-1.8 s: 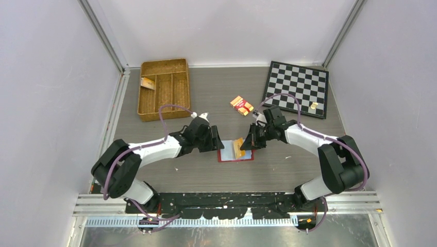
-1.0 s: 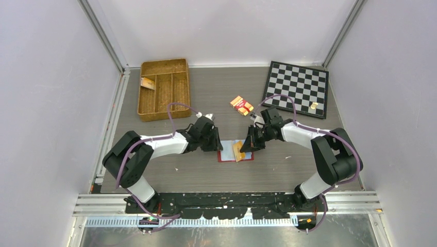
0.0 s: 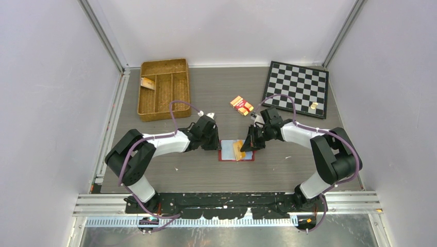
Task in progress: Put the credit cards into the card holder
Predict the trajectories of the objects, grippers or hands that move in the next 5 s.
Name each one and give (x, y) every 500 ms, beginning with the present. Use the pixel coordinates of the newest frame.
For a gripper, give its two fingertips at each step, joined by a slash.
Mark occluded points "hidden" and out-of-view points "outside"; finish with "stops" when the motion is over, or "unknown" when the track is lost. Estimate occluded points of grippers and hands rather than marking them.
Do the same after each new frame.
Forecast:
robot's right gripper: (242, 150)/(242, 150) (242, 150)/(242, 150) (241, 150)/(241, 150) (240, 149)/(240, 149) (240, 149)/(240, 149) (238, 150)/(239, 151) (236, 150)/(239, 151) (236, 149)/(242, 151) (234, 150)/(239, 151) (231, 149)/(235, 150) (235, 149)/(240, 150)

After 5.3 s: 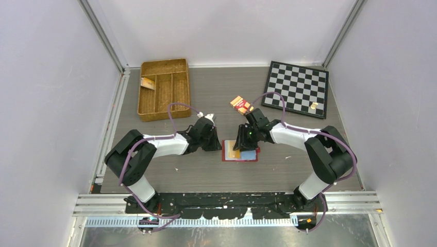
robot's left gripper: (221, 148)/(221, 148) (222, 148)/(222, 148) (218, 148)/(222, 147) (218, 149)/(225, 149) (220, 150)/(224, 150) (220, 150)/(224, 150) (221, 150)/(224, 150) (221, 150)/(224, 150) (221, 149)/(224, 149) (208, 148)/(214, 148) (180, 118)/(198, 118)
robot's right gripper: (234, 149)/(239, 150) (231, 149)/(236, 149) (233, 136)/(243, 137) (246, 136)/(253, 136) (247, 146)/(252, 147) (247, 149)/(252, 150) (247, 150)/(251, 151) (240, 149)/(244, 150) (233, 148)/(237, 149) (228, 142)/(235, 143) (237, 130)/(249, 131)

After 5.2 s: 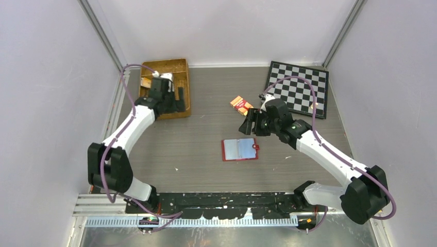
orange credit card: (147, 83) (147, 83) (147, 83) (146, 84) (144, 85) (142, 86) (140, 87) (139, 88) (137, 88) (142, 92) (145, 93)
robot's left gripper: (166, 109)/(184, 108) (136, 94)/(152, 89) (137, 88)/(152, 84) (137, 87)/(149, 83) (134, 88)/(142, 85) (129, 88)/(136, 85) (131, 85)/(133, 84) (132, 85)/(133, 84) (129, 86)/(129, 86) (128, 86)/(134, 84) (135, 84)/(143, 82)

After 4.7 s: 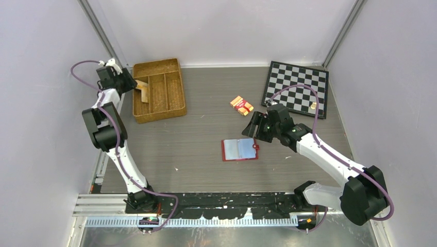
orange credit card: (145, 93) (145, 93) (145, 93) (145, 93) (145, 91) (142, 82) (180, 91) (232, 111) (233, 113) (242, 120) (244, 139)
robot's left gripper: (128, 86)/(136, 83) (139, 85)/(147, 83) (139, 90)/(146, 88) (142, 93)/(147, 92) (146, 90)/(146, 90) (140, 77)/(140, 77) (181, 87)/(181, 87) (231, 104)/(231, 104) (234, 106)/(234, 106) (223, 115)/(233, 115) (217, 143)/(226, 142)
robot's right gripper: (243, 133)/(254, 136) (242, 134)/(253, 137) (243, 134)/(254, 137) (243, 134)/(254, 137) (243, 134)/(254, 137) (241, 133)/(252, 136) (233, 124)/(243, 125) (229, 117)/(237, 118) (233, 114)/(236, 114) (242, 119)/(242, 119) (244, 143)/(244, 143)

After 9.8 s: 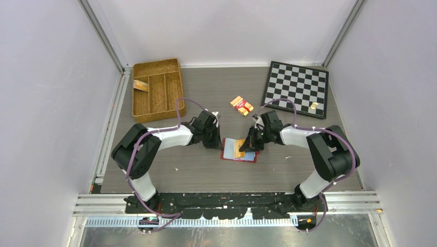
red card holder: (240, 150) (240, 150) (240, 150) (241, 150) (249, 149) stops
orange credit card: (240, 149) (239, 148) (239, 148) (240, 148) (248, 148) (249, 149) (249, 149) (246, 149) stops
robot's left gripper: (222, 148)/(222, 148) (222, 148)/(223, 148) (222, 148)/(223, 148) (223, 149)/(223, 149) (225, 150)/(225, 150) (225, 151)/(228, 151) (229, 150)/(233, 150) (232, 150)/(233, 150) stops
robot's right gripper: (241, 150)/(241, 150) (241, 150)/(241, 150) (239, 150)/(240, 151) (236, 147)/(243, 150) (242, 147)/(252, 149) (244, 143)/(257, 145) (245, 146)/(256, 148) (243, 147)/(252, 148) (241, 147)/(248, 149) (245, 145)/(256, 147) (255, 148)/(266, 151)

